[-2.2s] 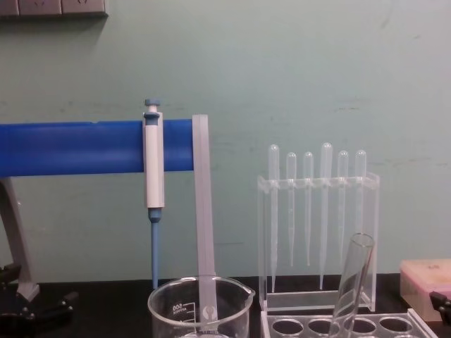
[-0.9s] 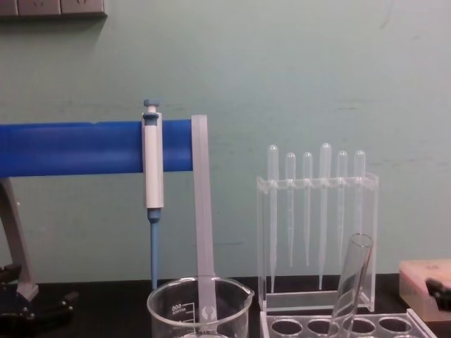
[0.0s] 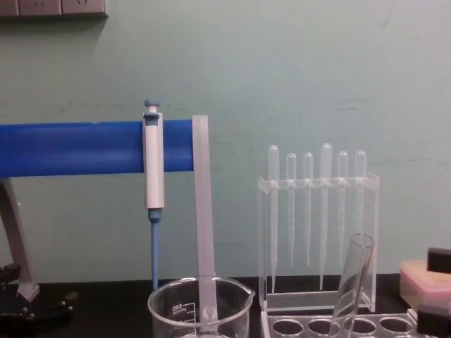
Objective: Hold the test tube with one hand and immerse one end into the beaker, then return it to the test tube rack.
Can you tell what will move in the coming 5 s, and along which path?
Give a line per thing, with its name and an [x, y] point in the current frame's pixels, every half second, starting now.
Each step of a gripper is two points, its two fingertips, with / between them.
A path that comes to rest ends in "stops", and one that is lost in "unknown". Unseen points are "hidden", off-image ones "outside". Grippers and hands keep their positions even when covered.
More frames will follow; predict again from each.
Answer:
glass test tube: [345, 317] [345, 317] [345, 317] [345, 317] [345, 317] [345, 316] [347, 291] [341, 249] [314, 216] [278, 189] [242, 161]
robot's right gripper: [423, 322]/[431, 262] [381, 324]/[388, 267] [337, 314]/[346, 262] [327, 315]/[337, 263] [327, 304]/[334, 270] [333, 292]/[335, 279] [336, 276]/[338, 264] [328, 208]/[330, 200] [319, 180]/[321, 174] [250, 123]/[253, 118] [225, 126]/[228, 121]

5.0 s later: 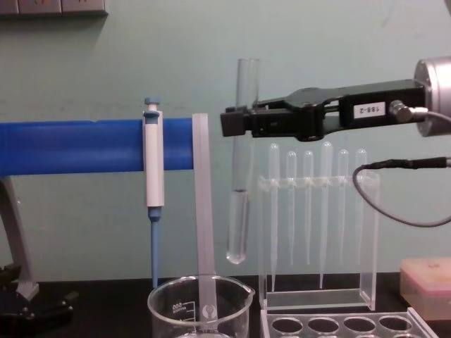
glass test tube: [242, 161] [231, 196] [219, 231] [212, 257] [211, 269] [210, 281] [209, 289] stops
robot's right gripper: [225, 126]/[228, 121] [199, 153]/[203, 147] [195, 198]/[198, 190] [198, 235]/[201, 226] [195, 255]/[199, 245] [192, 264]/[196, 254] stops

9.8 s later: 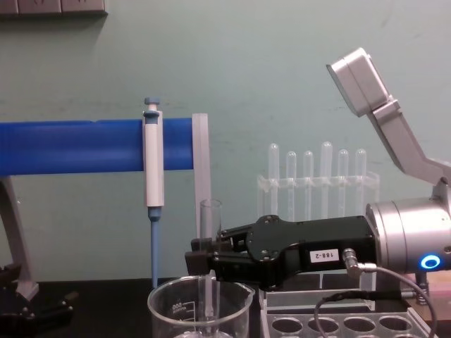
glass test tube: [209, 289] [209, 289] [210, 289] [210, 276] [213, 231] [243, 179] [311, 174] [352, 215] [346, 245] [344, 264] [343, 287]
robot's right gripper: [192, 262]/[196, 252] [192, 262]/[196, 252] [192, 262]/[196, 252] [194, 253]/[199, 244] [194, 195]/[197, 187] [224, 131]/[227, 125] [297, 137]/[299, 130] [336, 182]/[338, 173] [332, 209]/[334, 200] [331, 229]/[333, 220] [328, 260]/[330, 249]

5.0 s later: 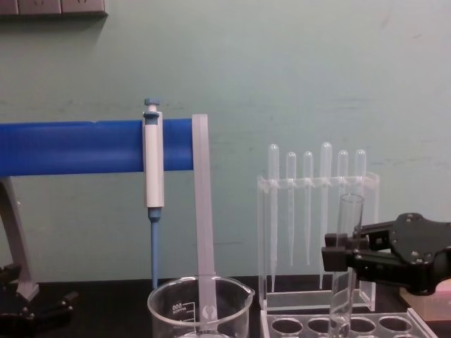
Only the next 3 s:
glass test tube: [343, 287] [341, 301] [341, 308] [340, 317] stops
robot's right gripper: [328, 260]/[330, 249] [326, 277]/[328, 267] [326, 284]/[328, 273] [321, 292]/[327, 264] [321, 300]/[330, 255] [306, 222]/[319, 179] [353, 175]/[386, 147]

